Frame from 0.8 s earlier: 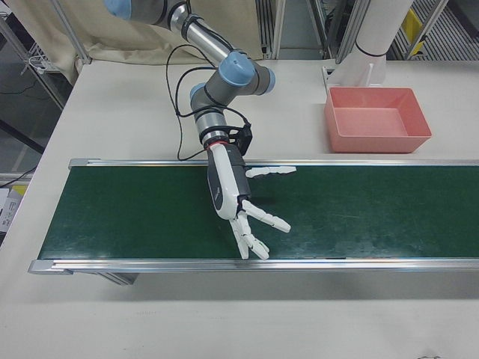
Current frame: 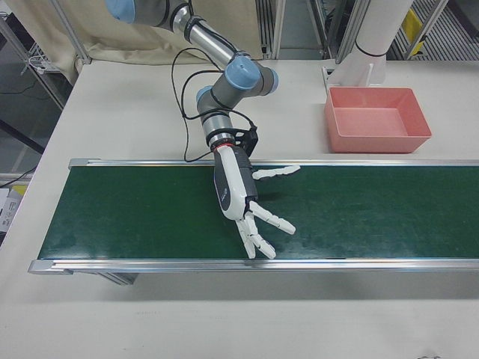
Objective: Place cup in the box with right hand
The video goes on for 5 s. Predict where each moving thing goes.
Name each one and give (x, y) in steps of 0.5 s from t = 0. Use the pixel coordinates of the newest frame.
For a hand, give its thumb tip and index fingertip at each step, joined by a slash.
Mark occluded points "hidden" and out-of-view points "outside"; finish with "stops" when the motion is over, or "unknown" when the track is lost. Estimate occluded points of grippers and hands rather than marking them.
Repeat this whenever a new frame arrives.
blue plastic cup: hidden hidden hidden hidden hidden hidden hidden (445, 196) (401, 196) (355, 195) (319, 195)
white five-fingered robot hand: (299, 168)/(294, 231) (301, 171)/(296, 231) (303, 175)/(298, 230) (305, 174)/(300, 228) (306, 168)/(303, 226) (308, 169)/(304, 227) (309, 172)/(305, 228) (311, 175)/(305, 230) (311, 179)/(307, 230) (312, 183)/(308, 230) (309, 181)/(305, 225)

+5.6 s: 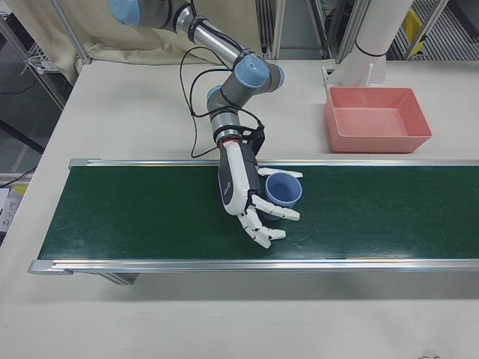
blue plastic cup: (281, 195) (323, 149) (365, 103) (384, 83) (372, 98) (361, 113) (353, 123) (352, 125) stops
white five-fingered robot hand: (302, 176)/(299, 217) (338, 132)/(344, 166) (374, 89)/(389, 116) (393, 64)/(414, 88) (391, 66)/(412, 92) (389, 68)/(409, 96) (371, 73)/(388, 106) (328, 84)/(336, 127) (284, 95)/(285, 149) (213, 104)/(199, 158) (135, 108)/(104, 158)

